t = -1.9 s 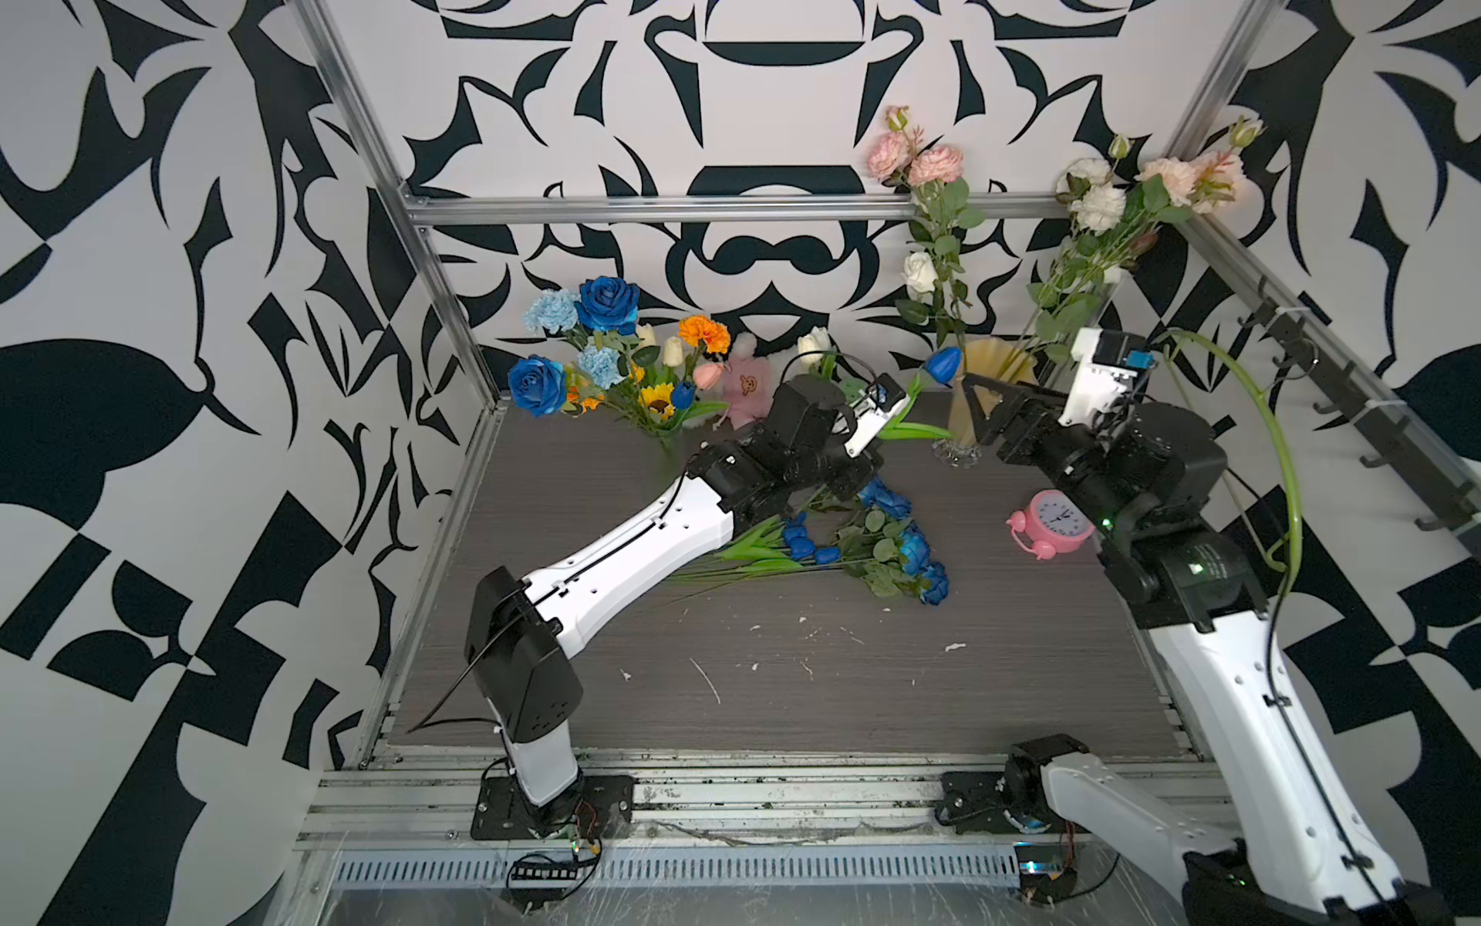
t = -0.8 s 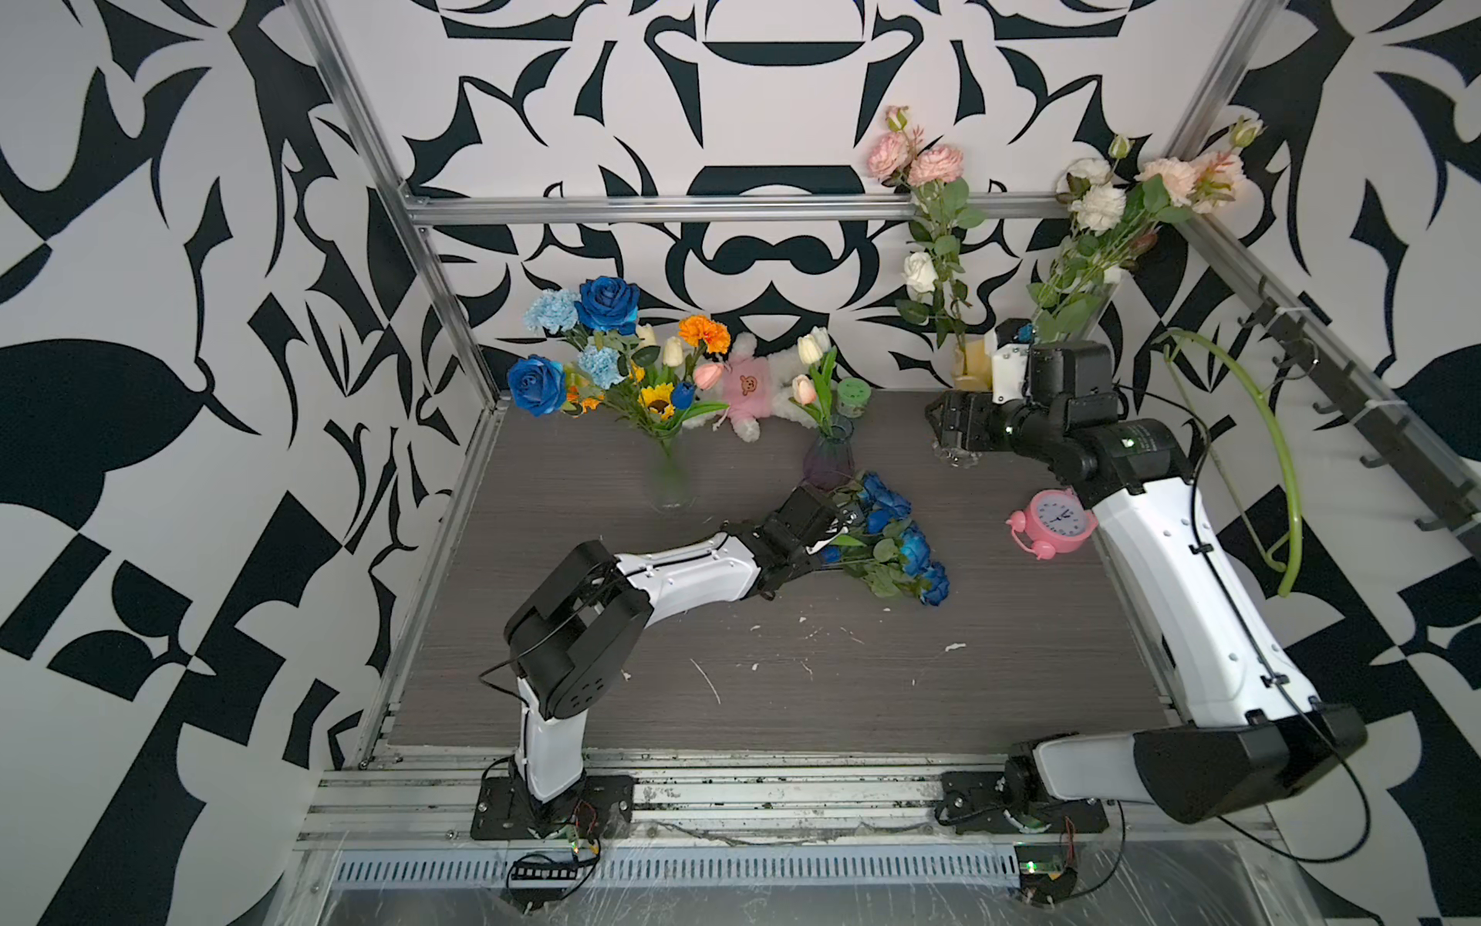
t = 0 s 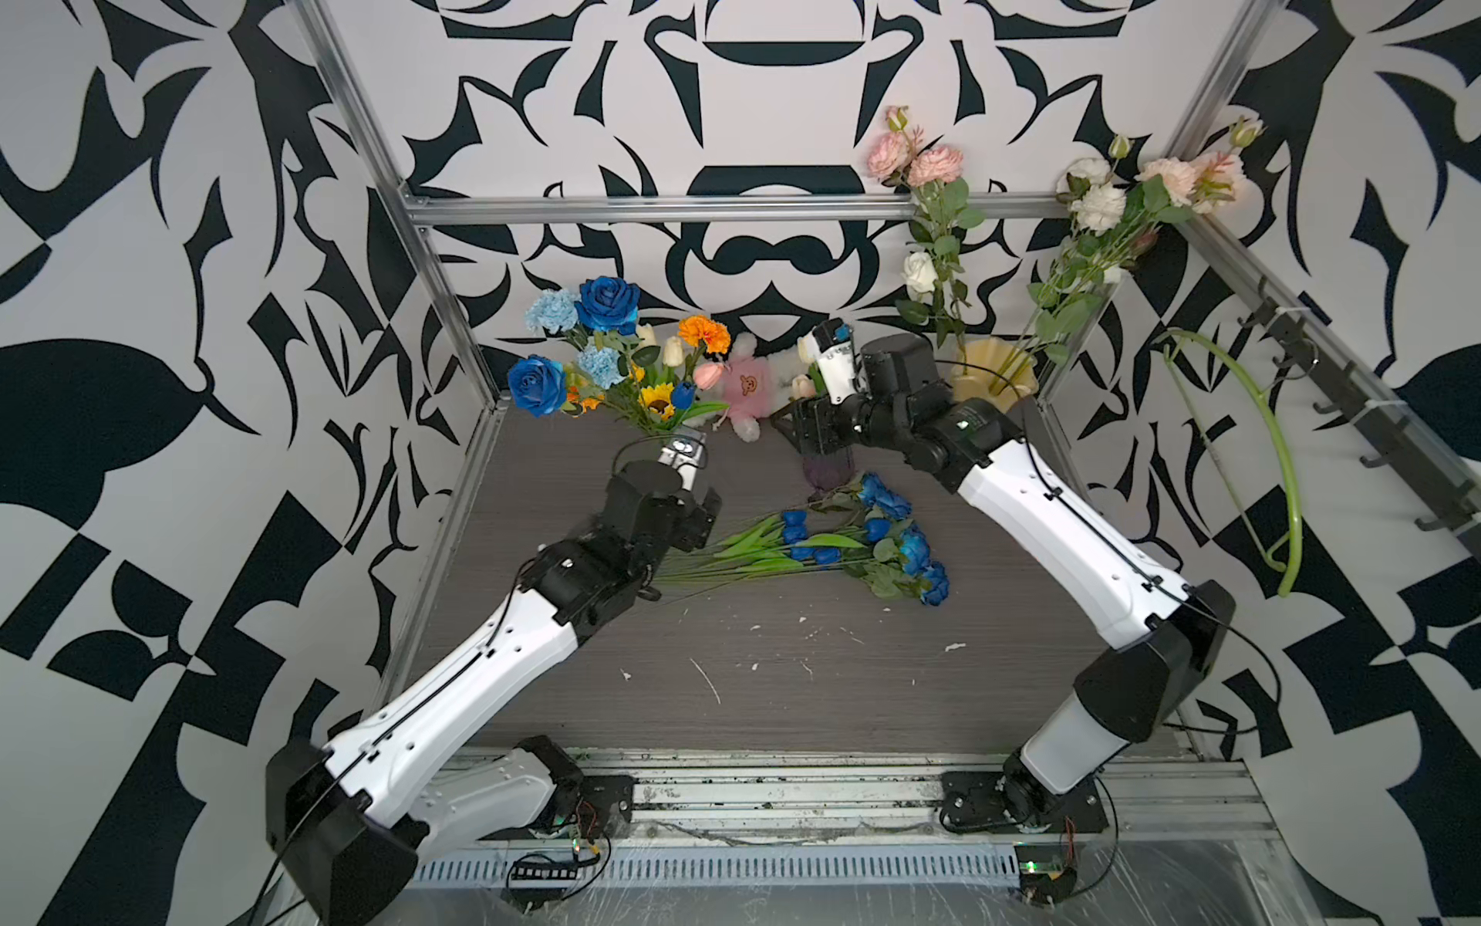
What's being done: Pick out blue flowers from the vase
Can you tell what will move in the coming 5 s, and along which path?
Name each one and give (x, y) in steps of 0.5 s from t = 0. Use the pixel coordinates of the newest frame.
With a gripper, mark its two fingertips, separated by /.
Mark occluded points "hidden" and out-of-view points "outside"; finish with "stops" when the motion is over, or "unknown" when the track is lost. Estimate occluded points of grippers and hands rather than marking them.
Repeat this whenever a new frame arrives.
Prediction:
left gripper: (701, 495)/(717, 502) (634, 477)/(636, 500) (619, 456)/(621, 479) (626, 438)/(626, 460) (629, 436)/(629, 455) stops
right gripper: (773, 417)/(794, 449) (708, 424)/(734, 456) (697, 416)/(717, 448) (688, 412)/(704, 444) (683, 410)/(699, 442) (685, 412)/(701, 444) (685, 409)/(701, 441) (685, 405)/(701, 438) (678, 410)/(697, 444) (678, 428)/(692, 458) (673, 417)/(687, 447)

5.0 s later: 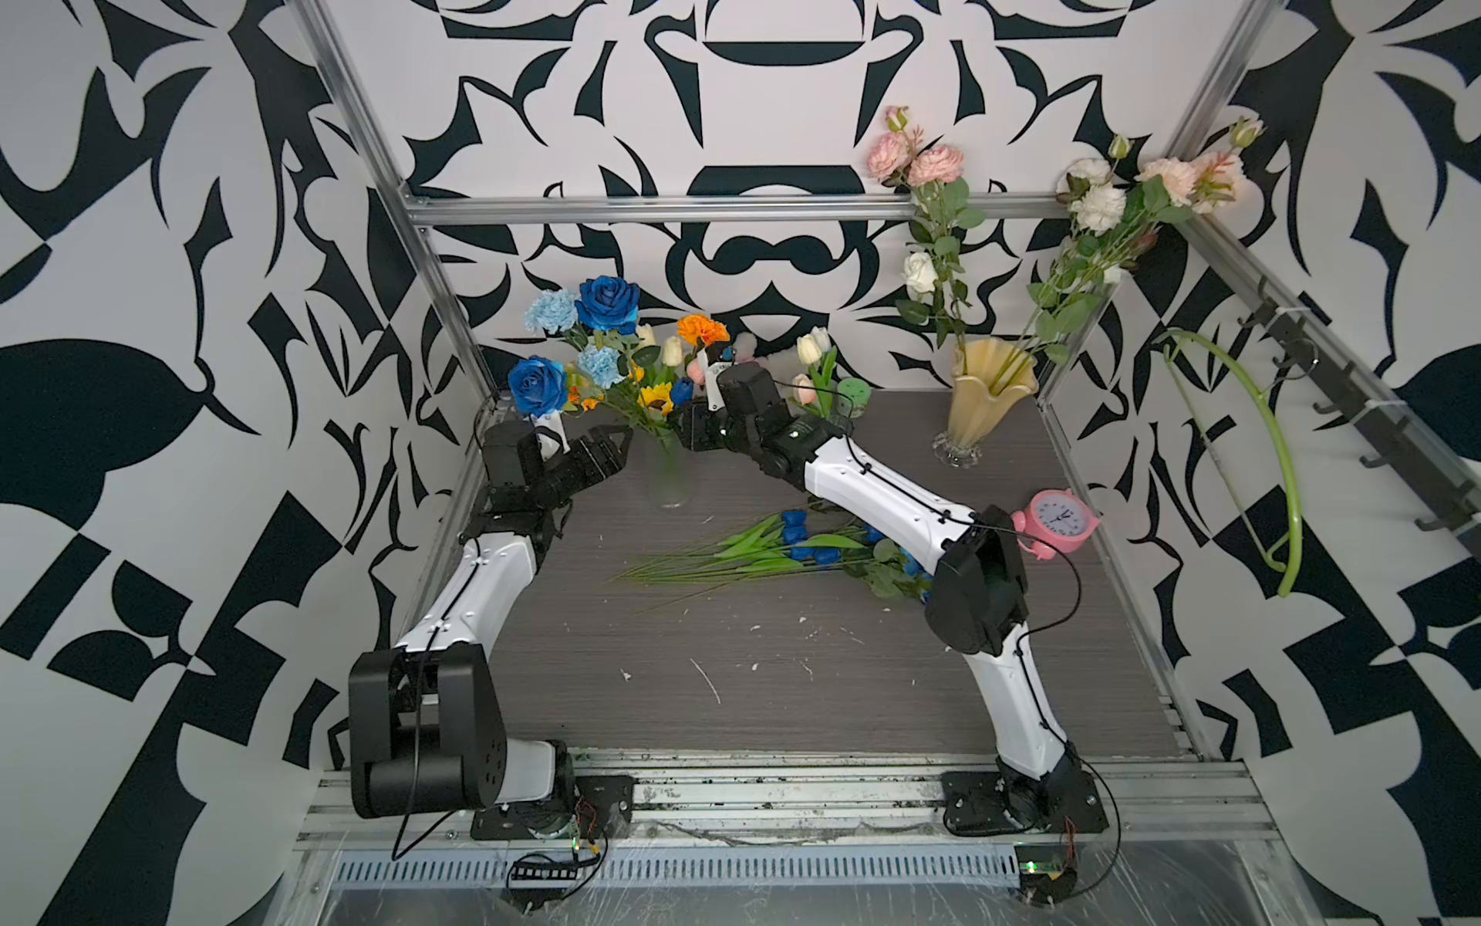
blue tulip: (680, 426) (680, 422) (680, 421) (680, 421) (680, 421) (680, 417) (683, 412) (687, 398) (692, 382) (717, 398) (761, 426)
left gripper: (627, 426)/(625, 447) (627, 426)/(625, 447) (627, 426)/(625, 447) (627, 426)/(625, 447) (627, 426)/(625, 447) (627, 426)/(625, 447) (627, 426)/(625, 447) (625, 431)/(622, 451) (622, 438)/(622, 458) (625, 463)/(625, 486) (625, 472)/(625, 495)
right gripper: (673, 417)/(687, 447) (679, 419)/(687, 447) (685, 407)/(693, 435) (683, 396)/(698, 428) (673, 394)/(689, 426) (671, 403)/(683, 431) (678, 407)/(683, 421) (685, 389)/(690, 403) (690, 363)/(697, 377) (736, 380)/(743, 389) (775, 405)/(780, 414)

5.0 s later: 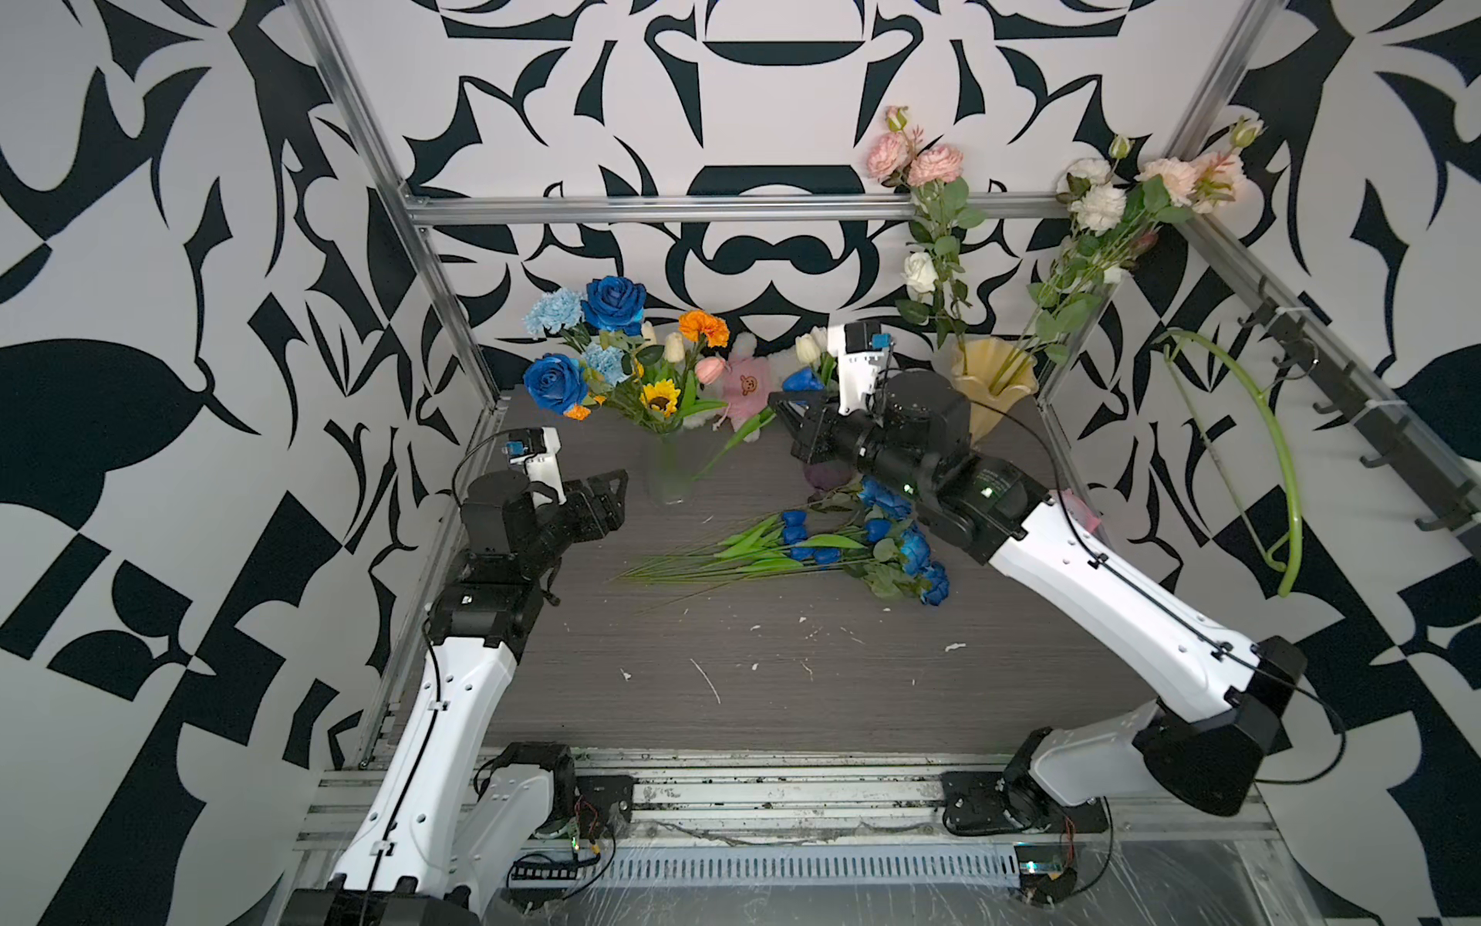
blue tulip: (761, 426) (761, 501) (757, 534) stops
blue rose: (627, 352) (627, 352) (627, 352) (627, 352) (627, 352) (627, 352) (627, 348) (633, 324) (655, 278) (778, 204) (919, 257)
left gripper: (625, 472)/(625, 495) (628, 471)/(628, 494) (631, 461)/(631, 484) (631, 448)/(631, 470) (621, 431)/(621, 452) (622, 424)/(622, 444) (625, 421)/(625, 442) (627, 416)/(627, 435) stops
right gripper: (775, 405)/(780, 414) (786, 482)/(790, 491) (795, 502)/(798, 522) (787, 484)/(794, 516) (702, 441)/(729, 480) (646, 400)/(673, 435) (619, 380)/(643, 411) (635, 356)/(642, 365) (651, 315)/(658, 321) (740, 251)/(748, 256) (853, 289)/(862, 288)

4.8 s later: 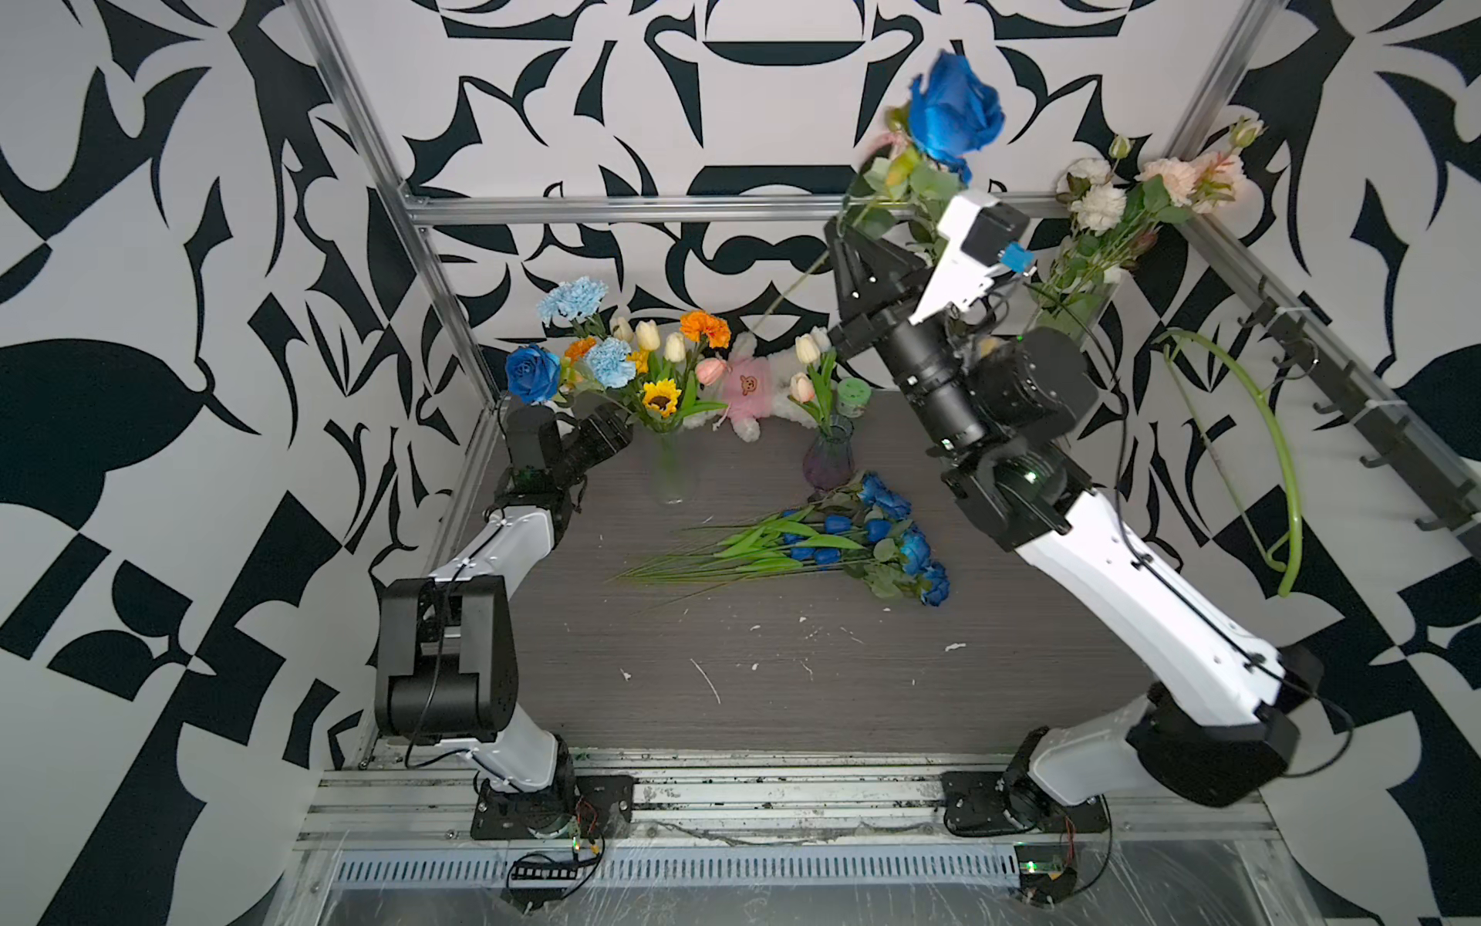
blue rose: (907, 181) (937, 372) (915, 481) (893, 507) stops
blue rose: (567, 394) (578, 400) (584, 403) (591, 404) (625, 407) (640, 407) (643, 409) (641, 394) (657, 354) (698, 308) (828, 268)
right gripper: (831, 222)/(840, 222) (885, 389)/(895, 388) (883, 491)/(893, 488) (862, 510)/(878, 506) (842, 486)/(870, 470) (726, 476)/(756, 499) (660, 451)/(691, 489) (643, 417)/(660, 436) (648, 371)/(655, 377) (673, 326)/(680, 329) (766, 288)/(774, 289)

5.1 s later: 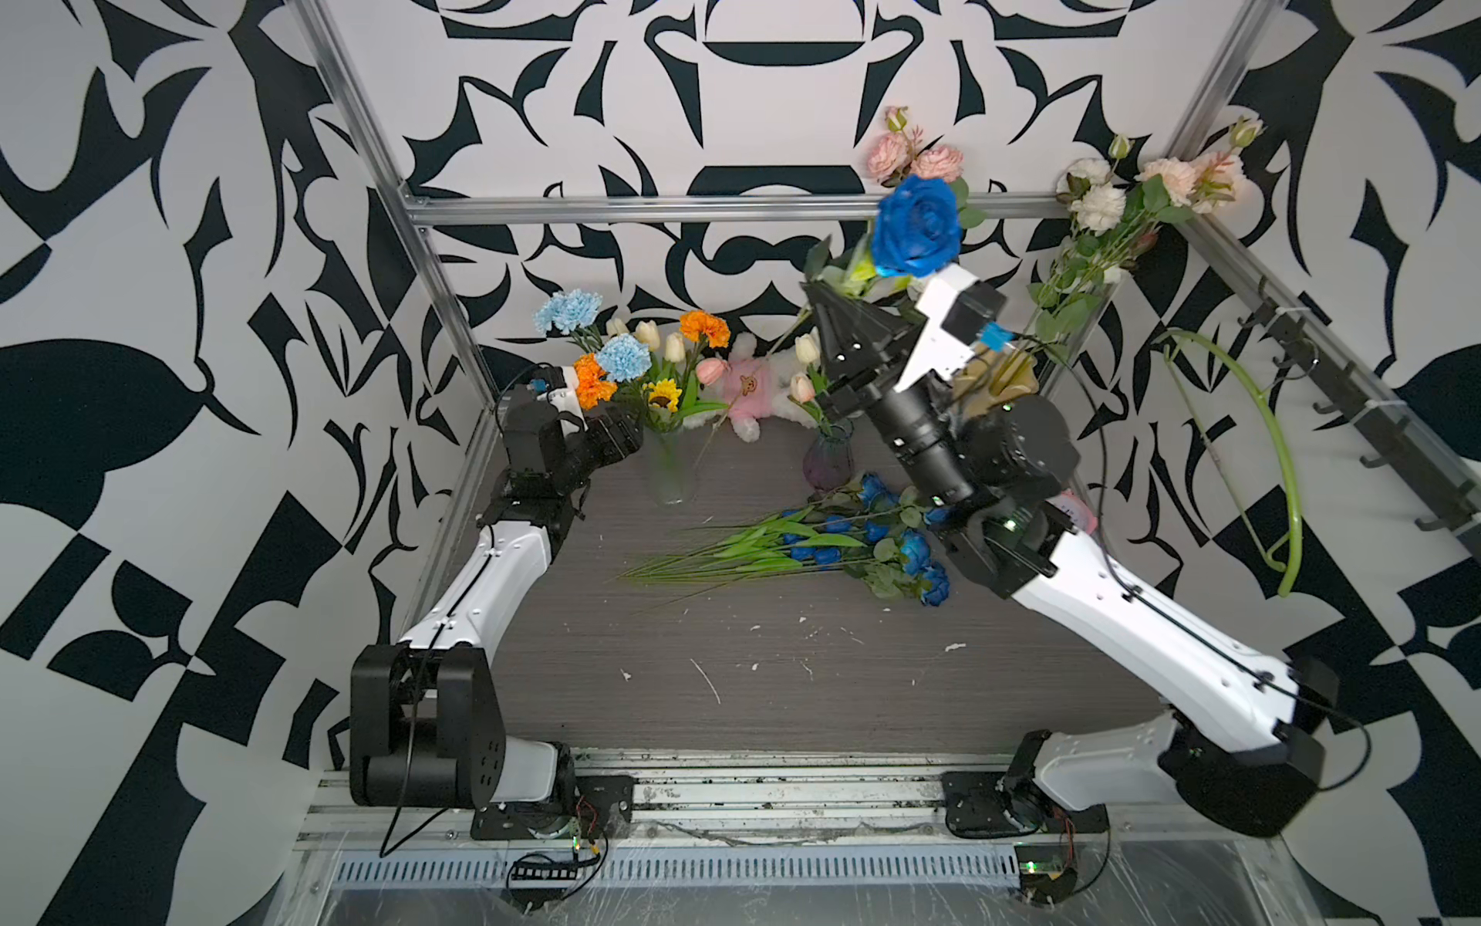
blue rose: (882, 262) (933, 402) (938, 466) (911, 478) (900, 478) (890, 476) stops
right gripper: (805, 282)/(815, 282) (886, 405)/(896, 403) (905, 464)/(920, 459) (883, 480)/(906, 471) (820, 443)/(841, 450) (755, 402)/(774, 426) (690, 361)/(706, 403) (668, 381)/(686, 416) (647, 401)/(666, 429) (627, 412)/(648, 435) (619, 410)/(640, 435)

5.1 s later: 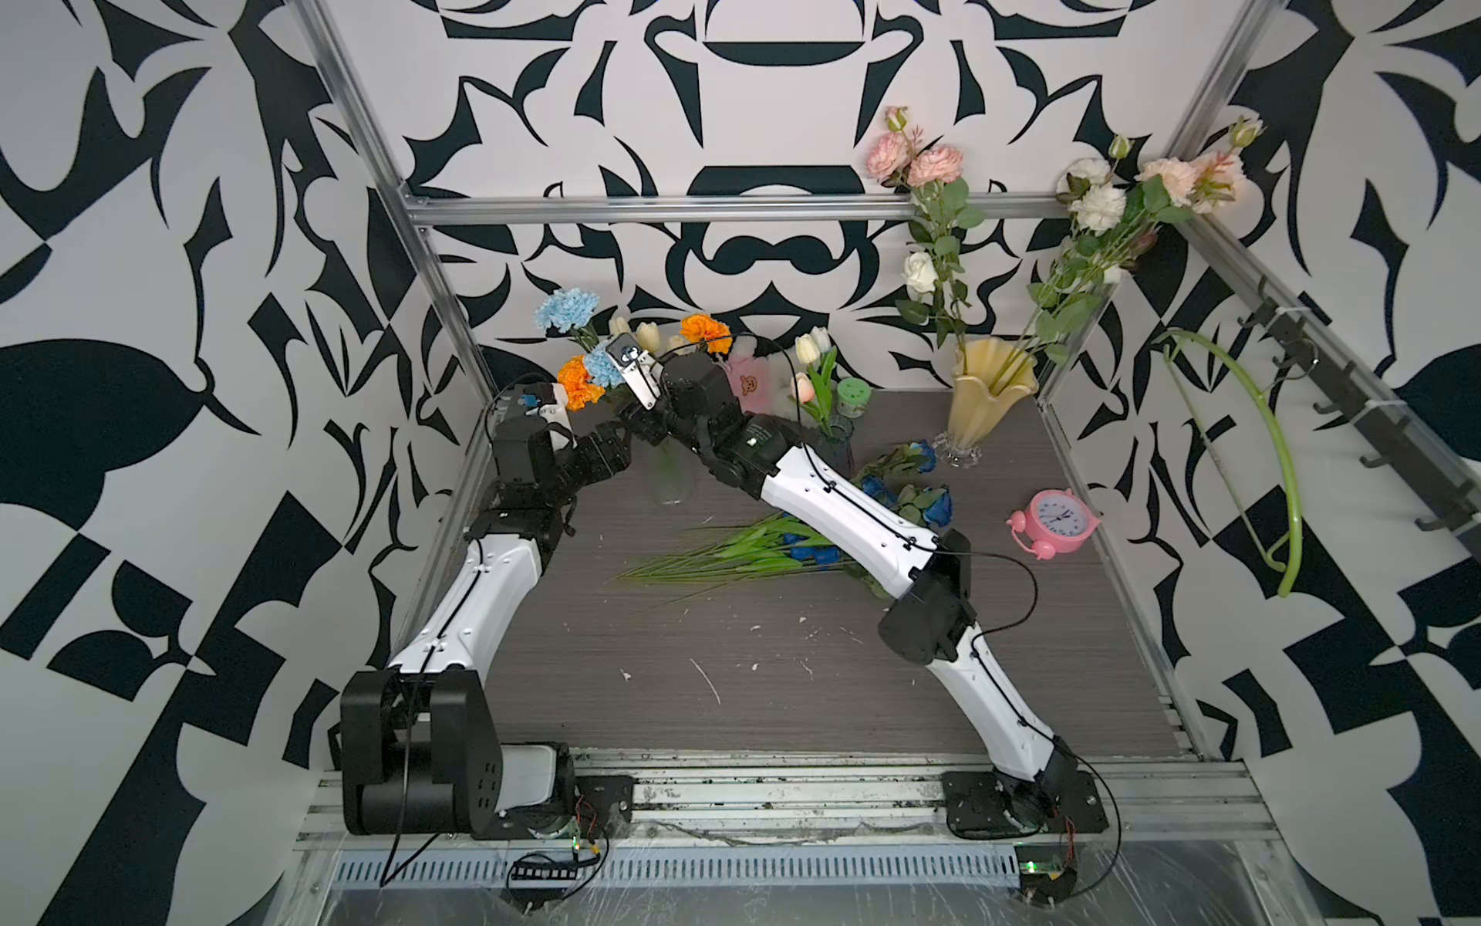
light blue carnation: (625, 394) (625, 394) (625, 395) (627, 380) (647, 348) (692, 311) (838, 311) (905, 369) (882, 445) (868, 476) (856, 495)
right gripper: (618, 410)/(639, 435) (617, 406)/(639, 430) (623, 423)/(639, 441) (633, 414)/(641, 424) (654, 375)/(661, 381) (693, 317)/(700, 322) (844, 306)/(852, 308) (917, 365)/(927, 365) (899, 445)/(908, 441) (889, 478)/(903, 469) (882, 500)/(900, 486)

